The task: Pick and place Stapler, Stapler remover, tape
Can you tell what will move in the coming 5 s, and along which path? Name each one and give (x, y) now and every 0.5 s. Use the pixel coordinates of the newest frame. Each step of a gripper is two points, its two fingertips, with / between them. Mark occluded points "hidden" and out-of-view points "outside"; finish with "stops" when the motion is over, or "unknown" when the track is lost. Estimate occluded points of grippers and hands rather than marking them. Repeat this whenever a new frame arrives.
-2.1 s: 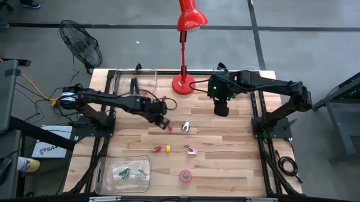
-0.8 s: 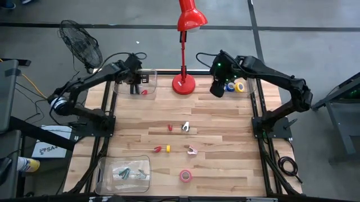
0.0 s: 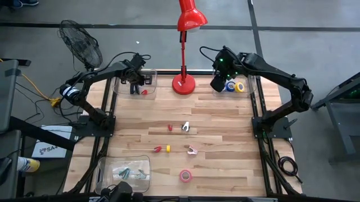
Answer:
robot's left gripper: (141, 83)/(143, 83) (141, 84)/(145, 84) (142, 84)/(146, 84) (145, 77)/(150, 77) (150, 88)/(156, 89) (156, 102)/(162, 102) (162, 116)/(167, 116) (164, 122)/(170, 122) (166, 121)/(172, 121) (167, 124)/(173, 124) (169, 125)/(175, 125)
robot's right gripper: (215, 80)/(218, 75) (215, 80)/(219, 75) (215, 80)/(219, 76) (218, 83)/(222, 78) (224, 83)/(227, 77) (230, 80)/(232, 75) stops

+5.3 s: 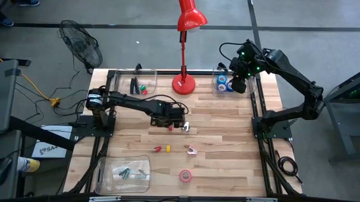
small red stapler: (170, 127) (170, 127) (170, 127) hidden hidden hidden hidden hidden (149, 85) stops
robot's left gripper: (167, 126)/(176, 126) (166, 124)/(174, 124) (166, 127)/(174, 127) (166, 128)/(170, 129) (167, 124)/(169, 124) (155, 99)/(157, 100) (146, 84)/(148, 84) (146, 83)/(148, 83) (148, 83)/(150, 84) (146, 83)/(151, 86) (145, 80)/(151, 82)
robot's right gripper: (230, 82)/(232, 77) (230, 82)/(232, 77) (230, 82)/(232, 77) (230, 82)/(232, 77) (230, 82)/(232, 77) (231, 81)/(234, 76) (233, 78)/(236, 73) (231, 73)/(234, 69) stops

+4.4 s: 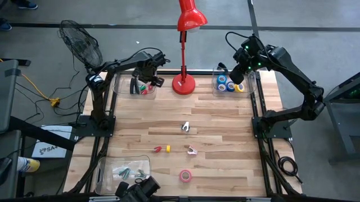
robot's left gripper: (146, 83)/(151, 85) (144, 80)/(151, 83) (149, 85)/(155, 88) (154, 100)/(159, 105) (156, 110)/(160, 116) (155, 121)/(160, 127) (150, 135)/(157, 141) (153, 144)/(160, 152) (154, 145)/(159, 153) (155, 147)/(158, 151) (156, 145)/(157, 147)
robot's right gripper: (231, 73)/(235, 68) (231, 73)/(235, 69) (232, 74)/(236, 70) (233, 77)/(236, 72) (229, 86)/(230, 81) (232, 100)/(233, 95) (234, 103)/(234, 98) stops

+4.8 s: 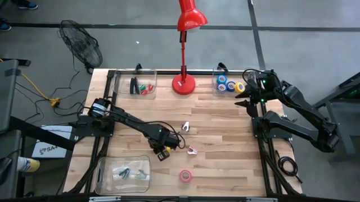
robot's left gripper: (156, 148)/(157, 150) (155, 134)/(157, 136) (150, 105)/(153, 106) (149, 86)/(152, 86) (144, 85)/(147, 85) (143, 86)/(148, 87) (142, 83)/(150, 85) (142, 80)/(151, 82) (151, 88)/(158, 93) (163, 102)/(171, 105) (175, 113)/(184, 115)

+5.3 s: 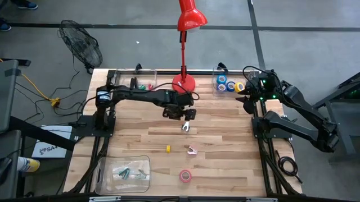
robot's left gripper: (181, 119)/(189, 120) (182, 120)/(190, 121) (171, 107)/(180, 109) (143, 93)/(152, 96) (130, 95)/(139, 98) (129, 99)/(137, 102) (128, 99)/(136, 102) (128, 100)/(136, 103) (128, 100)/(136, 103) (142, 97)/(148, 103) (163, 97)/(167, 105)
robot's right gripper: (235, 99)/(237, 94) (235, 99)/(237, 94) (233, 102)/(233, 97) (214, 114)/(213, 108) (198, 120)/(195, 115) (192, 126)/(185, 120) (191, 128)/(184, 123) (190, 129)/(184, 126) (188, 128)/(186, 127) (185, 120)/(184, 117) (179, 106)/(179, 104)

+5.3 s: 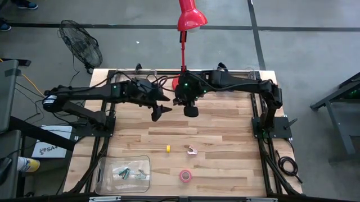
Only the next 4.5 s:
white staple remover: hidden hidden hidden (180, 102) (180, 103) hidden hidden hidden hidden (129, 173)
robot's left gripper: (170, 100)/(172, 109) (173, 97)/(175, 106) (175, 97)/(177, 106) (176, 101)/(176, 104) (174, 101)/(175, 105) (161, 105)/(163, 107) (149, 129)/(150, 132) (129, 161)/(131, 163) (119, 176)/(122, 177) (116, 177)/(119, 178)
robot's right gripper: (180, 104)/(180, 101) (178, 105)/(178, 102) (176, 105)/(176, 102) (177, 105)/(177, 102) (182, 108)/(182, 101) (193, 105)/(193, 97) (195, 103)/(195, 95) (195, 110)/(195, 102) (196, 117)/(195, 110) (196, 119)/(195, 112)

